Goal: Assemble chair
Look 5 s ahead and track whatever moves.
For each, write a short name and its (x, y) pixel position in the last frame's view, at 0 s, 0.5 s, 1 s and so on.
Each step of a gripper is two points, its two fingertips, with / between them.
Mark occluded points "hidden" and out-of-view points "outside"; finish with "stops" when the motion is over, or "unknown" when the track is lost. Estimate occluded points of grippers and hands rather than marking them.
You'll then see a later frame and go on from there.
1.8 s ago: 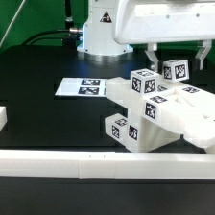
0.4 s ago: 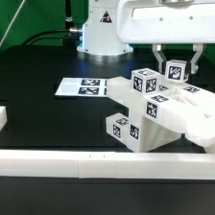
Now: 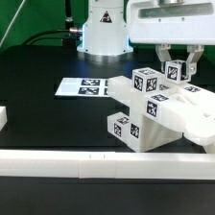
white cube nut with markers: (177, 72) (179, 72) (180, 72) (180, 72) (181, 72) (182, 72) (184, 73) (186, 73) (189, 73) stops
white chair assembly: (162, 112) (163, 112) (163, 112) (163, 112) (163, 111) (163, 111) (164, 110) (168, 108) (172, 107) (174, 107) (174, 107)
gripper: (171, 72)/(186, 73) (170, 71)/(188, 75) (165, 71)/(197, 74) (163, 71)/(204, 71) (163, 73)/(203, 72) (174, 72)/(191, 72) (177, 72)/(195, 72) (180, 72)/(197, 73) (182, 72)/(197, 74) (177, 70)/outside (173, 69)/(213, 70)

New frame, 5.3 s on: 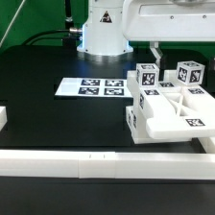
white cube nut with markers: (190, 73) (190, 73) (190, 73) (190, 73) (190, 73) (191, 73) (191, 73) (193, 73) (196, 73) (198, 73) (198, 73)
white chair assembly: (174, 107) (174, 107) (174, 107) (174, 107) (174, 107) (174, 107) (174, 106) (176, 106) (178, 106) (179, 106) (179, 106)
gripper: (167, 67)/(209, 69) (168, 69)/(210, 69) (169, 72)/(206, 68) (174, 74)/(202, 69) (181, 72)/(194, 70) (180, 71)/(197, 71) (182, 70)/(200, 73) (186, 70)/(202, 74) (195, 70)/(205, 74) (189, 68)/(213, 76) (182, 69)/outside

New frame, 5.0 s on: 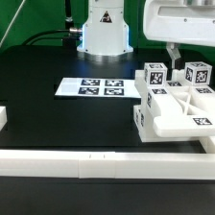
gripper: (182, 69)/outside (180, 72)/outside (181, 74)/outside (191, 74)/(208, 74) (191, 73)/(209, 75) (192, 73)/(209, 75) (191, 71)/(201, 75) (191, 70)/(209, 78) (185, 71)/outside (182, 71)/outside (182, 73)/outside

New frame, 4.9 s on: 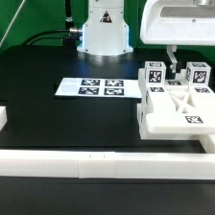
gripper: (182, 73)/outside (188, 75)/(212, 74) (191, 74)/(208, 75) (190, 75)/(208, 76) (191, 74)/(207, 76) (193, 74)/(203, 77) (184, 73)/(212, 79) (180, 74)/outside (182, 73)/outside (183, 74)/outside (192, 74)/(209, 73)

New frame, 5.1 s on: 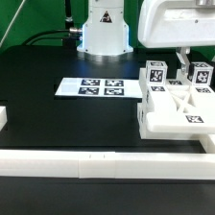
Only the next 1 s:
white cube nut with markers: (201, 74) (195, 73) (189, 73)
white chair assembly: (179, 104) (169, 102) (158, 99)
gripper: (192, 74)/(209, 73) (186, 73)/(204, 74) (182, 72)/(199, 74)

